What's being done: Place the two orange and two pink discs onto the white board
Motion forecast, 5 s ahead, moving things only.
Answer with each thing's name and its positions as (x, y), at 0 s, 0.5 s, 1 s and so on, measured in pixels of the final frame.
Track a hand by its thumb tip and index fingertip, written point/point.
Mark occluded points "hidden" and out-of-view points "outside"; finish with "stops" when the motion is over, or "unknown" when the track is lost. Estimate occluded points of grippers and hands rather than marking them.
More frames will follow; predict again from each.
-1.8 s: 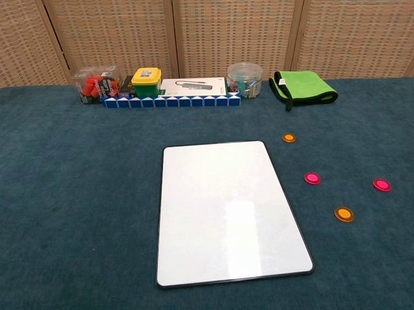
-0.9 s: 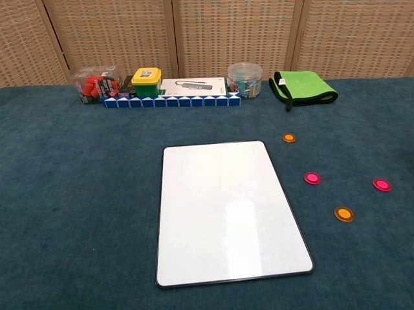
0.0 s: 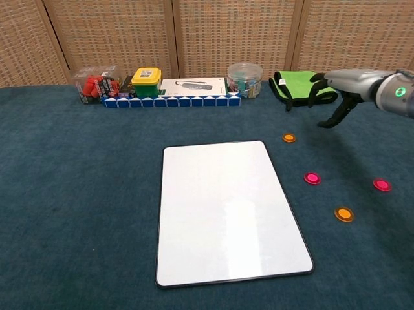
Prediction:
orange disc: (289, 138) (289, 138) (289, 138) (290, 138) (289, 139) (271, 136) (223, 160) (202, 184) (200, 192) stops
right robot hand: (318, 125)/(310, 106) (291, 134)/(287, 121) (288, 140)/(284, 128) (288, 145)/(284, 134) (288, 145)/(286, 135) (270, 143)/(267, 132) (223, 168)/(218, 156) (207, 190)/(181, 157) (257, 192)/(222, 157) (324, 204)/(297, 178) (349, 220)/(328, 198)

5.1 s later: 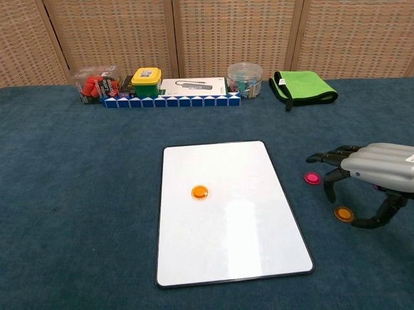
orange disc: (344, 214) (344, 214) (344, 214) (341, 216) (316, 196) (265, 190) (241, 188) stops
right robot hand: (352, 223)/(332, 201) (352, 225)/(333, 205) (360, 228)/(342, 207) (351, 226)/(338, 208) (322, 205)/(313, 189) (270, 198)/(265, 183) (250, 190)/(234, 164) (289, 179)/(274, 157) (312, 179)/(300, 163) (319, 185)/(308, 170) (316, 186)/(308, 172)

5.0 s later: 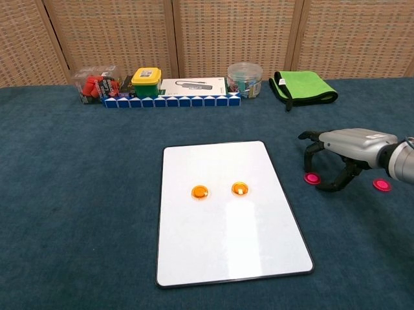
pink disc: (312, 178) (302, 177) (262, 203) (241, 227) stops
pink disc: (382, 185) (382, 185) hidden hidden (382, 185) (382, 185) (382, 185) (382, 185) (382, 185) (334, 182) (248, 199)
right robot hand: (316, 186)/(308, 172) (308, 184)/(301, 171) (269, 211)/(261, 196) (269, 227)/(232, 176) (331, 185)/(309, 160) (371, 191)/(356, 173) (386, 191)/(371, 174) (385, 194)/(375, 180) (385, 193)/(377, 179) (339, 189)/(328, 175) (253, 207)/(242, 193)

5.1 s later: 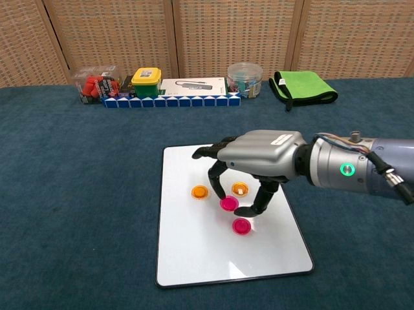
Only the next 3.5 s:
pink disc: (229, 203) (208, 216) (201, 223) (204, 226) (206, 227) stops
right robot hand: (235, 212)/(223, 198) (214, 225)/(202, 211) (207, 232)/(195, 218) (209, 234)/(198, 220) (213, 232)/(199, 217) (232, 208)/(212, 189) (299, 123)/(279, 97) outside

